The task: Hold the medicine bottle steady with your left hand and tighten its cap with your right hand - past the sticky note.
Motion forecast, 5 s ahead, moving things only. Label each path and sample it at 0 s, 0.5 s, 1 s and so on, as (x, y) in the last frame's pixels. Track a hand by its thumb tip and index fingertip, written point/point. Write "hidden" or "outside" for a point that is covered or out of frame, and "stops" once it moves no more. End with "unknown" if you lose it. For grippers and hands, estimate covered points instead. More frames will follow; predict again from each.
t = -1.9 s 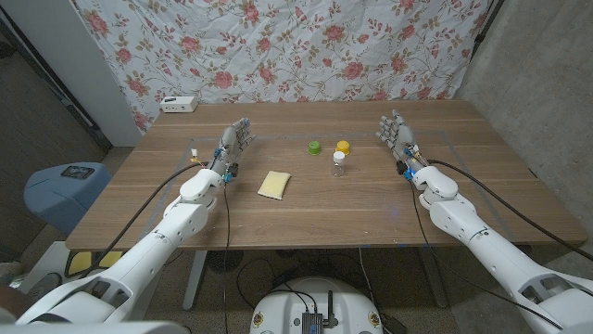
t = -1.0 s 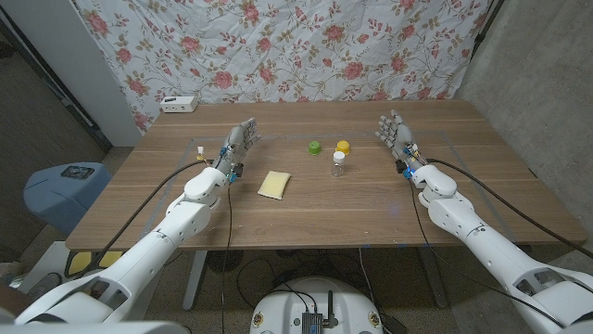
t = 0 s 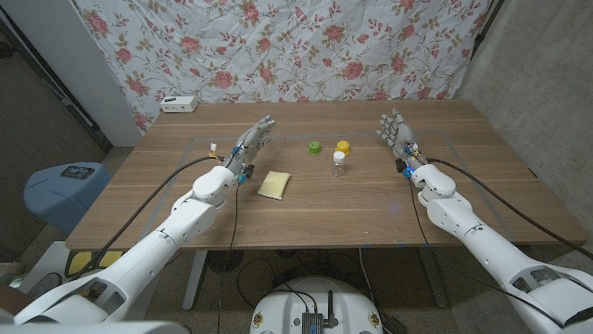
left robot hand: (274, 122)/(270, 116) (286, 126)/(278, 115) (297, 130)/(286, 115) (307, 135)/(293, 115) (315, 140)/(300, 117) (323, 146)/(308, 119) (328, 150)/(311, 120) (332, 153)/(314, 122) (335, 157)/(318, 126) (338, 161)/(322, 130) (340, 164)/(324, 133)

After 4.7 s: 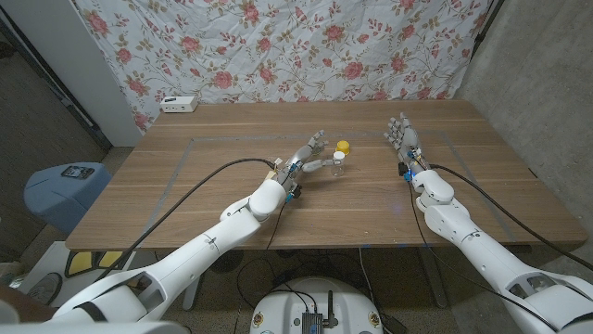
left robot hand: (339, 162)/(323, 132) (340, 165)/(325, 133) (341, 167)/(327, 135) (341, 168)/(328, 136) (343, 169)/(330, 137) (344, 170)/(332, 138) (343, 171)/(333, 138) (343, 171)/(335, 139) stops

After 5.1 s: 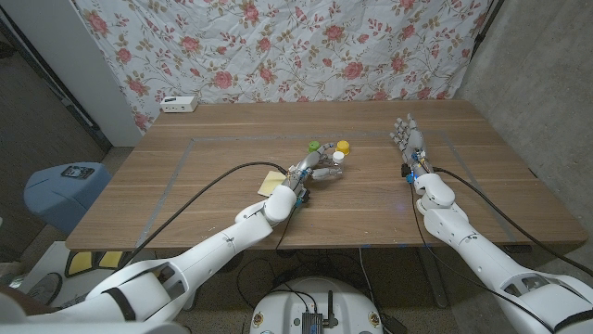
clear medicine bottle with white cap: (337, 164) (336, 162) (335, 159) (335, 157) (335, 155) stops
left robot hand: (342, 172)/(334, 144) (341, 169)/(332, 142) (340, 167)/(330, 139) (339, 164)/(329, 137) (340, 162)/(330, 134) stops
right robot hand: (410, 114)/(398, 119) (409, 114)/(398, 118) (408, 113)/(397, 118) (407, 112)/(396, 117) (401, 109)/(390, 114) (395, 106)/(386, 112) (389, 106)/(382, 110) (381, 107)/(377, 107) (374, 109)/(371, 106) (364, 109)/(366, 106) (352, 112)/(363, 106)

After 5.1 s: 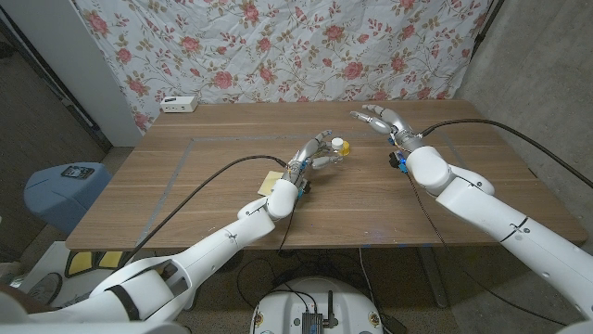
right robot hand: (350, 113)/(362, 107) (345, 119)/(357, 108) (343, 123)/(354, 111) (340, 128)/(352, 114) (339, 132)/(350, 117) (338, 135)/(350, 120) (337, 138)/(348, 124) (336, 141)/(347, 127) (335, 144)/(346, 129) stops

